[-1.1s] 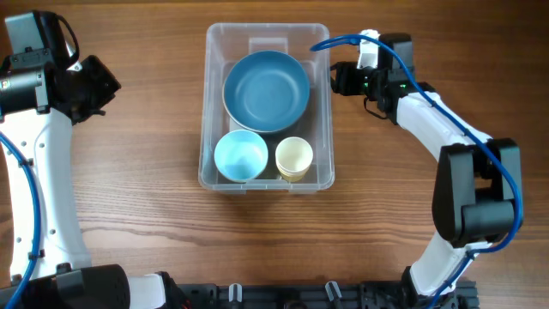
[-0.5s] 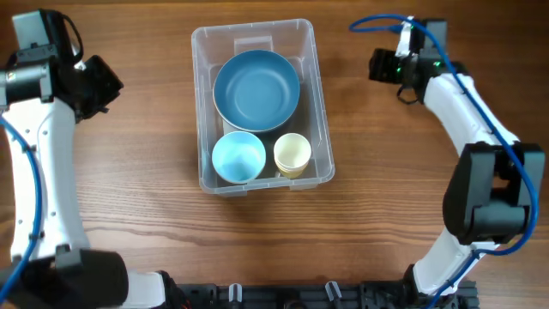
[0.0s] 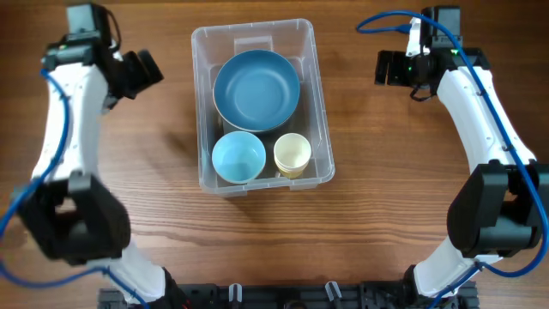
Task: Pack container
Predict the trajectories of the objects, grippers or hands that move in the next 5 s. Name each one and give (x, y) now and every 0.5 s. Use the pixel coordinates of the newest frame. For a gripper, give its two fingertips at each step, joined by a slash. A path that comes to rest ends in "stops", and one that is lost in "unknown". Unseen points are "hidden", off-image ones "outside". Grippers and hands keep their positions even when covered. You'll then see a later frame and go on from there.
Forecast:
clear plastic container with dishes: (262, 106) (268, 106) (274, 106) (280, 106) stops
robot's left gripper: (118, 98)/(156, 77) (167, 116)/(205, 103) (134, 89)/(173, 75) (110, 86)/(158, 74) (120, 177)/(166, 164) (126, 192)/(170, 178) (126, 192)/(170, 178) (126, 192)/(170, 178) (126, 192)/(170, 178) (127, 204)/(172, 190) (128, 164)/(175, 162)
robot's right gripper: (378, 71)/(419, 74) (378, 72)/(419, 76) (387, 31)/(430, 35) (422, 50)/(472, 58) (410, 142)/(457, 150) (402, 145)/(446, 154) (392, 173)/(436, 172) (379, 163)/(427, 153) stops

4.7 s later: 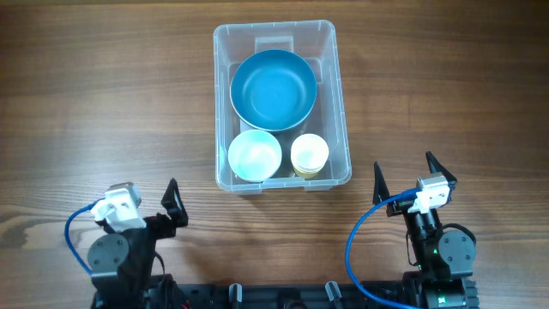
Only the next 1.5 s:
robot's left gripper: (128, 189)/(173, 181) (131, 165)/(178, 164) stops

